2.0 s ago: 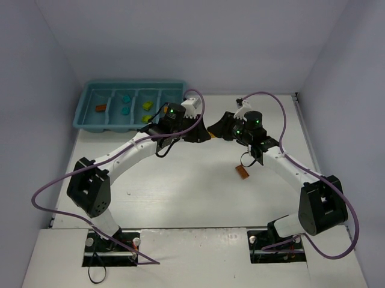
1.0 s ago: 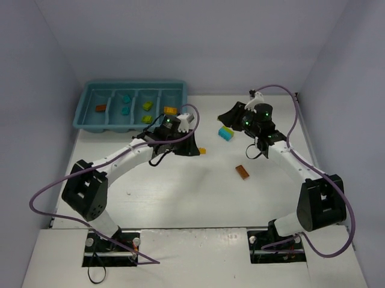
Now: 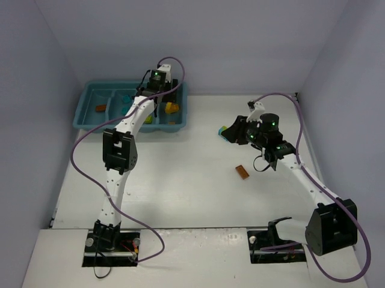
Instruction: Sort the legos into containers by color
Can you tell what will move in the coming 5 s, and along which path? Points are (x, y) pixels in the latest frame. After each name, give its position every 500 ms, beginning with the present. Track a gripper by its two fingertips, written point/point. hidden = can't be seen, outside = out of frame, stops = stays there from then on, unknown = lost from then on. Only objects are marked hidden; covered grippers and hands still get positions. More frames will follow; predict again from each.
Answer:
small orange lego brick: (170, 107) (173, 117) (173, 117) hidden hidden hidden hidden (173, 117) stops
small lime green lego brick: hidden (218, 128) (208, 128) (198, 132) (197, 129) (195, 132) (190, 132) (158, 110) (149, 108) stops
robot's left gripper: (161, 97)/(175, 98) (165, 101)/(180, 101) (180, 124)/(190, 118) (192, 126)/(200, 119) (195, 131)/(205, 125) (198, 134)/(203, 133) (193, 135)/(199, 133) (155, 109)/(161, 108) (138, 109)/(149, 107) (141, 106)/(155, 106) (213, 143)/(222, 154)
robot's right gripper: (223, 133)/(228, 133) (216, 129)/(221, 127) (205, 129)/(209, 124) (196, 134)/(199, 128) (195, 133)/(198, 126) (194, 135)/(197, 129) (192, 141)/(201, 125) (203, 140)/(216, 130) (213, 146)/(228, 139) (228, 140)/(243, 139) (263, 137)/(276, 147)

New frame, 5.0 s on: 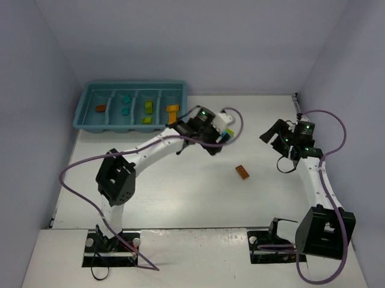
brown lego brick: (242, 172) (242, 172) (242, 172) (228, 170) (210, 163) (197, 139) (193, 133) hidden hidden hidden (98, 116)
robot's left gripper: (209, 138)/(219, 149) (229, 161)/(234, 174) (184, 145)/(196, 150) (157, 143)/(170, 143) (155, 147)/(167, 146) (175, 143)/(188, 143) (180, 138)/(191, 138) (190, 137)/(192, 137) (151, 124)/(153, 124) (99, 98)/(101, 97) (84, 104)/(96, 102)
robot's right gripper: (261, 137)/(274, 146) (263, 151)/(273, 162) (236, 166)/(250, 170) (227, 168)/(233, 168) (205, 157)/(210, 158) (191, 125)/(195, 128) (190, 124)/(193, 128) (190, 125)/(194, 129) (211, 114)/(223, 123) (222, 124)/(236, 128) (224, 132)/(240, 135)

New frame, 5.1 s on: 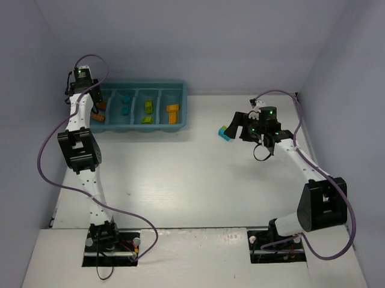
long turquoise lego brick: (224, 134) (224, 134) (224, 134) (224, 134) hidden (213, 133) hidden hidden hidden hidden hidden
long lime green lego brick: (228, 131) (228, 131) (228, 131) (228, 133) hidden (214, 137) hidden hidden hidden hidden hidden
robot's left gripper: (84, 103)/(96, 101) (104, 106)/(117, 100) (145, 137)/(159, 135) (148, 143)/(162, 141) (157, 146)/(170, 145) (157, 147)/(171, 146) (158, 150)/(171, 149) (158, 151)/(171, 149) (158, 151)/(172, 150) (159, 152)/(172, 151) (166, 141)/(179, 141)
robot's right gripper: (225, 133)/(240, 135) (220, 130)/(234, 128) (221, 128)/(237, 127) (216, 136)/(230, 134) (203, 158)/(216, 155) (207, 139)/(227, 139) (207, 142)/(226, 145) (207, 141)/(225, 145) (209, 139)/(224, 143) (210, 139)/(222, 142) (210, 143)/(223, 139)

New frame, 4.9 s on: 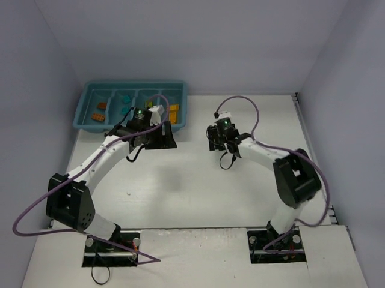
long turquoise lego brick: hidden (202, 136) (200, 139) (200, 139) (193, 136) (152, 116) (120, 108) (121, 116) hidden (122, 119) (122, 119)
long lime green lego brick: hidden (205, 140) (203, 143) (203, 144) (202, 145) (204, 154) (204, 153) (201, 146) (199, 143) (199, 142) (197, 140)
robot's left gripper: (162, 146)/(175, 146) (182, 133)/(192, 132) (192, 140)/(202, 137) (197, 140)/(200, 139) (193, 140)/(196, 138) (149, 117)/(153, 115) (116, 109)/(120, 107) (115, 105)/(128, 100) (185, 127)/(198, 125) (190, 140)/(203, 140) (198, 146)/(203, 146)
robot's right gripper: (212, 145)/(225, 143) (201, 146)/(210, 137) (199, 149)/(208, 139) (198, 151)/(207, 140) (197, 151)/(205, 140) (201, 159)/(210, 148) (201, 159)/(209, 148) (198, 153)/(207, 143) (195, 150)/(203, 139) stops

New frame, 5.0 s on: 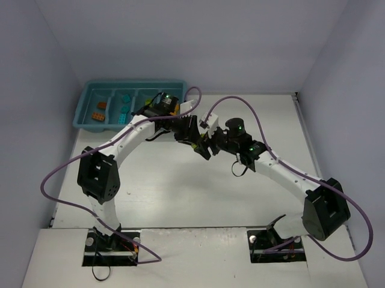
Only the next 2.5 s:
long lime green lego brick: (199, 142) (160, 112) (146, 109) stops
robot's left gripper: (198, 146)/(203, 146) (162, 117)/(167, 117) (142, 107)/(153, 107) (130, 95)/(147, 94) (80, 121)/(106, 116) (66, 173)/(94, 164)
robot's right gripper: (195, 149)/(203, 137) (198, 154)/(212, 138) (202, 153)/(219, 139) (215, 142)/(237, 135) (240, 124)/(267, 120) (257, 129)/(286, 127)

